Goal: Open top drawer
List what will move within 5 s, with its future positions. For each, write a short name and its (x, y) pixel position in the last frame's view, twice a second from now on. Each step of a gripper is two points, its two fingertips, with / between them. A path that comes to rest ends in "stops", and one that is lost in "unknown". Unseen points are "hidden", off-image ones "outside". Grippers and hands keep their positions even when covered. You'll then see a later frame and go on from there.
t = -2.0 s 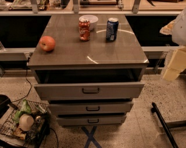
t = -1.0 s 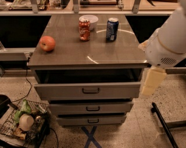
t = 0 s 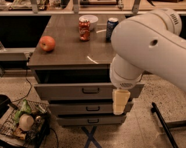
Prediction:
gray drawer with black handle: (90, 86) (90, 86) (90, 86) (90, 86) (90, 86) (90, 86) (90, 86) (90, 86) (90, 90) (90, 93) (90, 95)
robot gripper with yellow fingers: (114, 63)/(118, 114) (107, 75)/(110, 119) (104, 84)/(106, 123) (101, 89)/(102, 126) (98, 89)/(99, 125) (95, 87)/(96, 123) (92, 89)/(93, 124) (92, 95)/(92, 123) (92, 100)/(92, 116) (92, 103)/(92, 111) (92, 107)/(92, 113)

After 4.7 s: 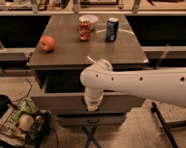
gray drawer with black handle: (90, 93) (90, 95) (90, 97) (90, 98) (90, 99) (90, 100) stops
robot gripper with yellow fingers: (92, 103)/(92, 110) (91, 108)/(92, 115) (91, 111)/(91, 117) (91, 113)/(91, 119) (91, 115)/(91, 120) (91, 115)/(91, 119) (93, 110)/(94, 115) (96, 104)/(97, 109) (97, 97)/(98, 102) (98, 92)/(99, 96) (100, 89)/(101, 94)

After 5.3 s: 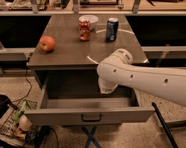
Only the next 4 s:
gray drawer with black handle: (90, 101) (90, 102) (90, 102) (90, 105) (90, 110) (90, 112) (90, 113) (90, 117) (91, 121)
robot gripper with yellow fingers: (102, 90)/(103, 94) (106, 94)/(108, 98) (107, 104)/(109, 108) (105, 111)/(107, 115) (105, 119)/(107, 123) (105, 123)/(106, 127) (105, 124)/(107, 128) (103, 113)/(109, 135) (102, 103)/(112, 142)

